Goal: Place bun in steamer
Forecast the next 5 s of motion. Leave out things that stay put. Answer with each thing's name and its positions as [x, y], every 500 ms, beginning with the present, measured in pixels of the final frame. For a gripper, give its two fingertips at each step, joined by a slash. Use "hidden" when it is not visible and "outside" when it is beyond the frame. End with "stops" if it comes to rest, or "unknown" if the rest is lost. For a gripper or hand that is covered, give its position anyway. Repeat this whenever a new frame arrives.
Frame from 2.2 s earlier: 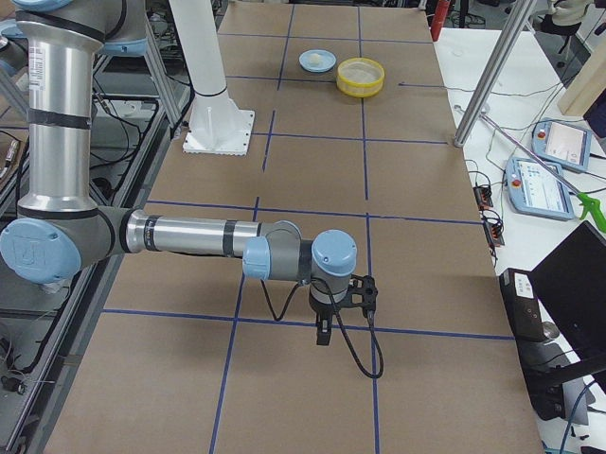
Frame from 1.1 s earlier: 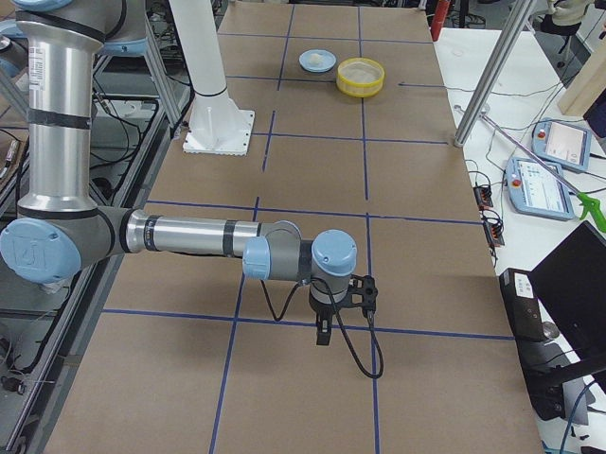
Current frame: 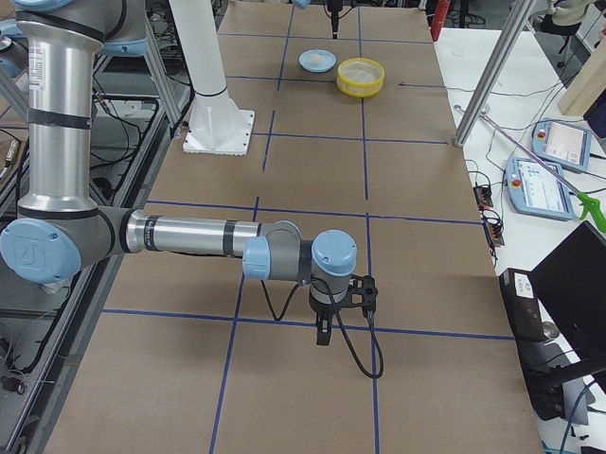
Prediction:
white bun: [315, 59] [315, 59] [315, 59] [315, 59] [315, 59] [323, 54] [332, 48] [344, 48] [358, 58] [361, 65] [360, 70]
right gripper: [334, 39]/[335, 33] [326, 52]/[327, 47] [319, 62]/[320, 56] [316, 64]/[317, 57] [314, 64]/[315, 58] [321, 58]/[322, 53] [330, 52]/[331, 47] [343, 51]/[343, 46] [357, 61]/[357, 56] [360, 68]/[360, 63] [358, 73]/[358, 69]

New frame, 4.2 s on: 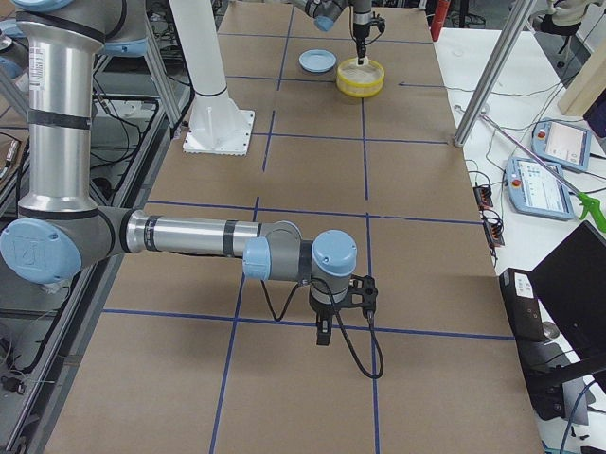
white bun: [363, 61] [361, 67] [359, 72] stops
right gripper: [361, 64]/[361, 60] [359, 70]/[359, 65] [357, 76]/[357, 71] [356, 78]/[356, 74] [357, 78]/[357, 73] [358, 77]/[358, 71] [360, 75]/[360, 69] [360, 65]/[360, 60] [354, 39]/[354, 34] outside outside

